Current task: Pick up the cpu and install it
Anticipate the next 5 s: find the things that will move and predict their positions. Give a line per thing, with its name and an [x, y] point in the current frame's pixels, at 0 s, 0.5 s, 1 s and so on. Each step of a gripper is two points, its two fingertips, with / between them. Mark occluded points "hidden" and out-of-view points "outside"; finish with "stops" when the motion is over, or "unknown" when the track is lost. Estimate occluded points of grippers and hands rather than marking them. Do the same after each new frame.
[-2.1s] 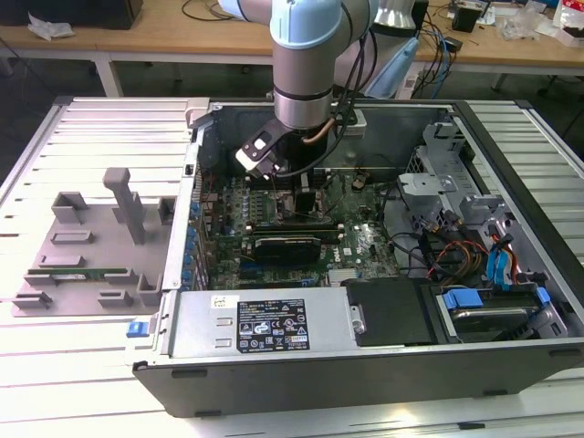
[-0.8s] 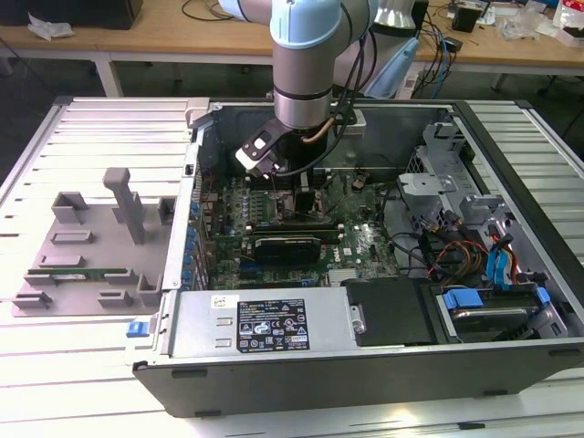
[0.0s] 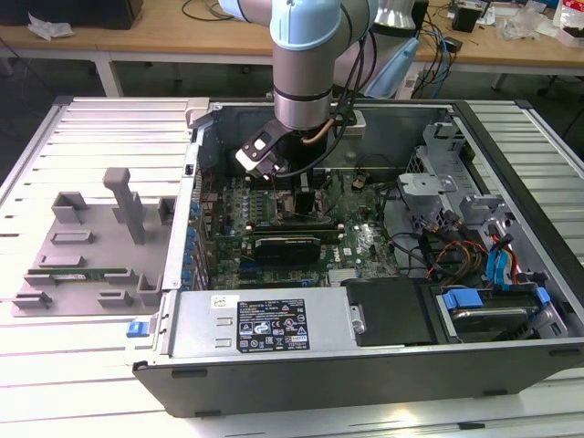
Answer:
gripper: [301, 219]/[298, 198] [301, 219]/[298, 197] [301, 218]/[298, 197] [302, 218]/[299, 196] [302, 215]/[299, 193] [303, 211]/[300, 189] [303, 210]/[300, 189] [302, 206]/[301, 196] [301, 201]/[301, 200] stops

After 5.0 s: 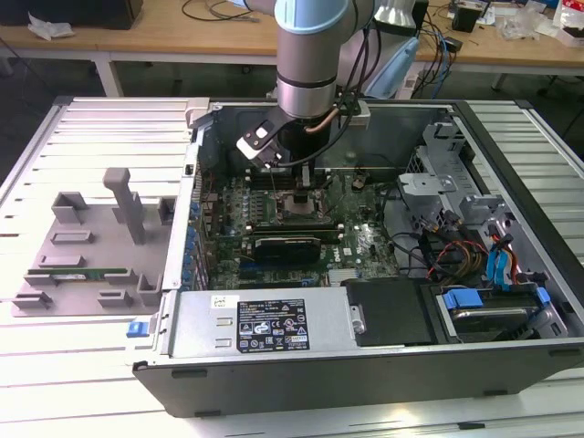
gripper: [300, 202]/[300, 202] [301, 204]/[301, 204] [301, 206]/[301, 205] [301, 206]/[301, 206] [301, 206]/[301, 205] [301, 203]/[301, 203] [303, 192]/[303, 192] [304, 183]/[304, 183] [303, 181]/[303, 181] stops

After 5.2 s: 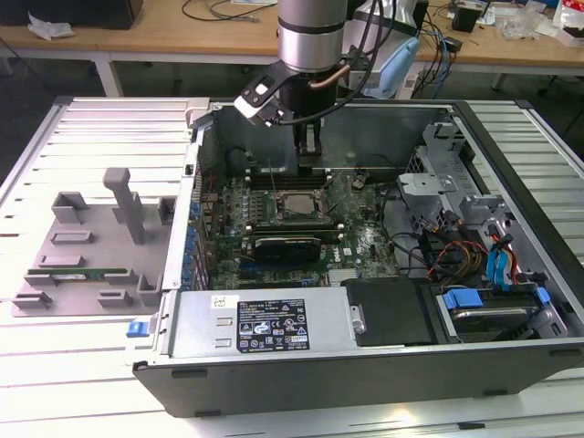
gripper: [304, 177]/[304, 176] [304, 173]/[304, 173] [304, 169]/[304, 169] [315, 169]/[315, 169] [326, 169]/[326, 169] [335, 169]/[335, 168] [346, 169]/[345, 168] [356, 169]/[355, 169] [357, 175]/[357, 174] [359, 180]/[359, 180] [358, 188]/[358, 188]

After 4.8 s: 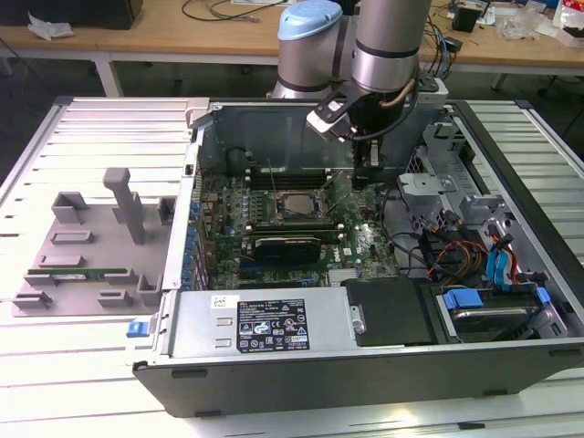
metal CPU socket load plate: [336, 191] [336, 191] [335, 191] [333, 190] [328, 189] [322, 190] [310, 198] [300, 203] stops
gripper: [359, 185]/[358, 185] [358, 188]/[358, 188] [355, 188]/[355, 188] [353, 188]/[353, 188] [346, 188]/[346, 187] [339, 186]/[339, 186] [329, 185]/[329, 185] [326, 185]/[326, 185] [320, 185]/[320, 185] [317, 186]/[317, 185] [310, 191]/[310, 191]

